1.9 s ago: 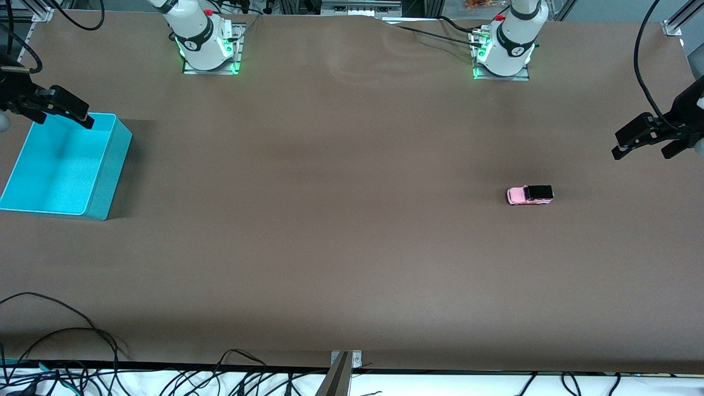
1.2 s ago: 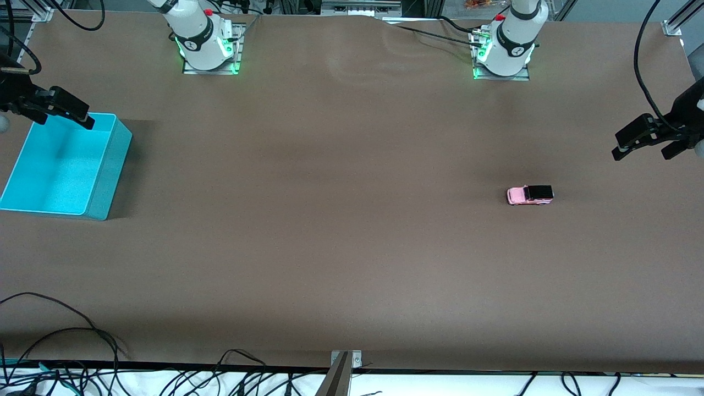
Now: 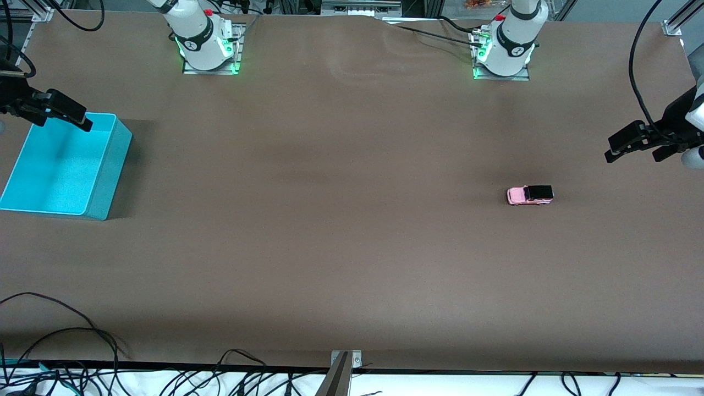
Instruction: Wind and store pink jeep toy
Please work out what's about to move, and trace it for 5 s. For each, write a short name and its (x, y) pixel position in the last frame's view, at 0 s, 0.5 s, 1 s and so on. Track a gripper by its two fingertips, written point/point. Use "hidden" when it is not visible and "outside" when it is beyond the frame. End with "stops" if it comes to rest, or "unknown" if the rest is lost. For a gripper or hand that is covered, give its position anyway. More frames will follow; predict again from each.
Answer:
robot's left gripper: (609, 158)/(652, 157) (608, 158)/(652, 158) (608, 158)/(652, 158) (607, 158)/(651, 158) (605, 158)/(649, 158) (604, 158)/(647, 158) (601, 159)/(644, 159) (596, 161)/(637, 160) (587, 175)/(625, 170) (587, 184)/(617, 171) (552, 194)/(573, 174)

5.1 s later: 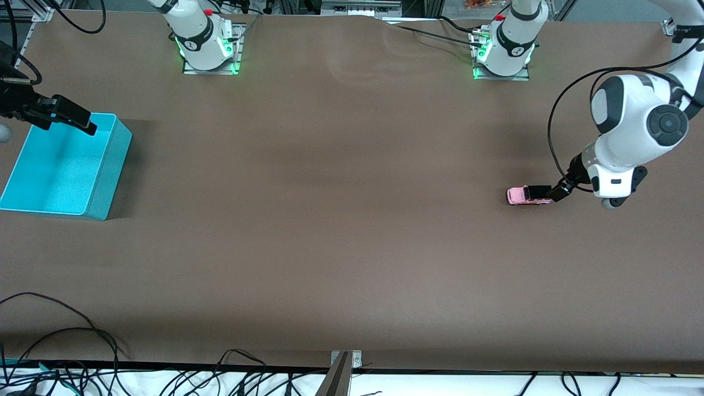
pink toy jeep: (530, 195) (530, 195) (530, 195) (529, 194) (526, 194) (526, 194) (535, 194) (548, 195) (563, 195) (579, 196) (592, 196)
robot's left gripper: (548, 195)/(567, 173) (545, 201)/(550, 173) (539, 205)/(538, 177) (532, 207)/(529, 182) (523, 202)/(521, 187) (524, 202)/(522, 187) (534, 203)/(533, 188) (549, 203)/(547, 188) (561, 204)/(559, 189) (579, 205)/(577, 190) (592, 205)/(590, 191)

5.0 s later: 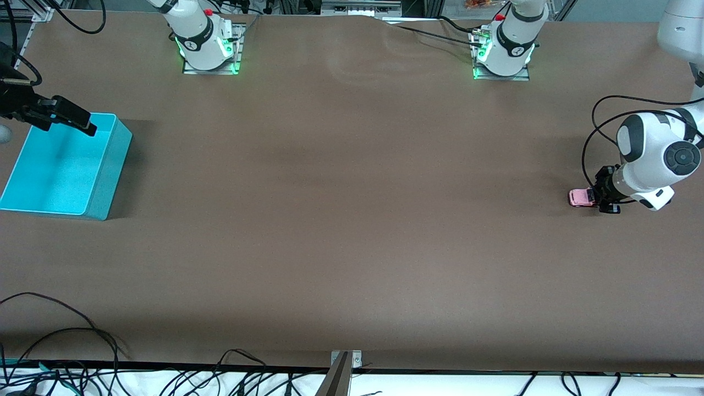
pink toy jeep: (592, 196) (611, 197) (625, 198) (615, 198) (576, 196) (498, 191) (389, 183) (262, 171) (144, 157) stops
robot's left gripper: (592, 205)/(590, 191) (611, 206)/(609, 191) (626, 207)/(623, 193) (623, 210)/(621, 188) (650, 193)/(658, 163) (619, 200)/(644, 175) (611, 187)/(643, 173) (591, 176)/(629, 171) (611, 158)/(655, 159) (599, 159)/(642, 161) (586, 163)/(629, 167)

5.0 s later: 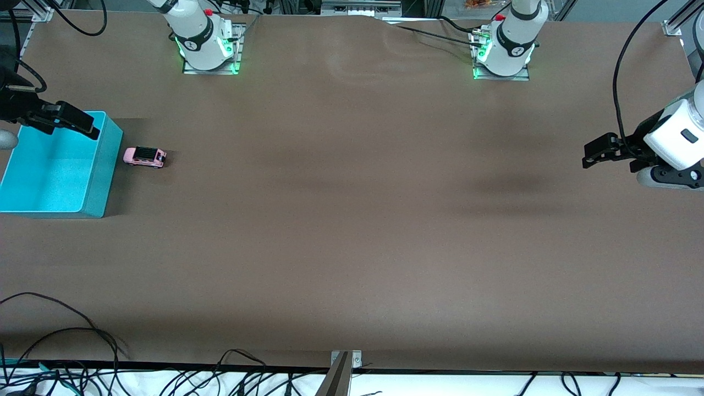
pink toy jeep: (145, 157) (145, 157) (145, 157) (145, 157) (145, 157) (145, 157) (145, 157) (145, 157) (144, 160) (141, 163) (115, 163)
robot's right gripper: (54, 131)/(95, 135) (59, 131)/(98, 141) (82, 128)/(115, 147) (76, 124)/(104, 150) (105, 147)/(119, 178) (126, 147)/(129, 176) (139, 142)/(137, 169) (145, 143)/(142, 169) (144, 154)/(141, 167) (144, 158)/(141, 172) (116, 159)/(113, 176)

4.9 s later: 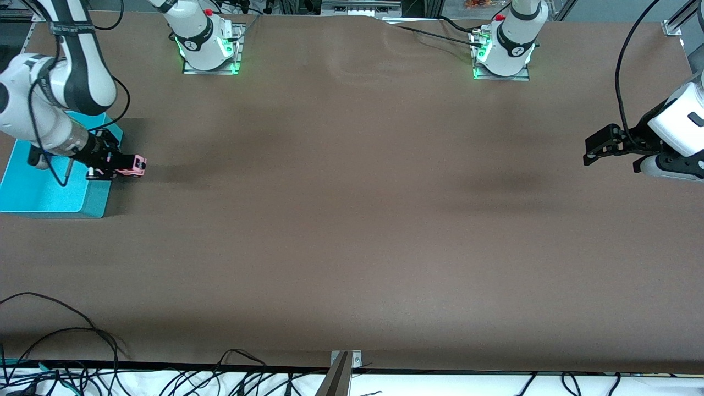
pink toy jeep: (124, 165) (77, 155) (55, 148) (62, 158) (69, 165) stops
robot's right gripper: (122, 159)/(120, 175) (73, 149)/(71, 166) (54, 143)/(53, 158) (61, 153)/(60, 167) (67, 151)/(65, 173) (59, 155)/(58, 182) (30, 150)/(34, 179) (17, 158)/(36, 183) (31, 153)/(63, 171) (45, 129)/(87, 138) (57, 113)/(101, 120)

